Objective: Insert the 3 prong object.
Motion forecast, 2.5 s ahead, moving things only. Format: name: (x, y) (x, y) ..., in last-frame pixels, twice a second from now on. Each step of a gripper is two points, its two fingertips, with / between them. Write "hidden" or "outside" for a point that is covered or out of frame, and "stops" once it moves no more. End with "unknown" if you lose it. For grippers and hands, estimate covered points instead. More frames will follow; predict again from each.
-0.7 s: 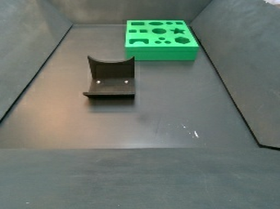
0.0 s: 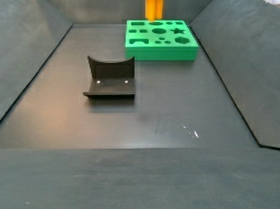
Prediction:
orange three-prong object: (154, 3) (158, 9) (161, 15) (164, 22) (162, 27) (161, 31)
robot gripper: outside outside outside (159, 16)/(176, 21) (157, 23)/(172, 29) (156, 27)/(170, 33)

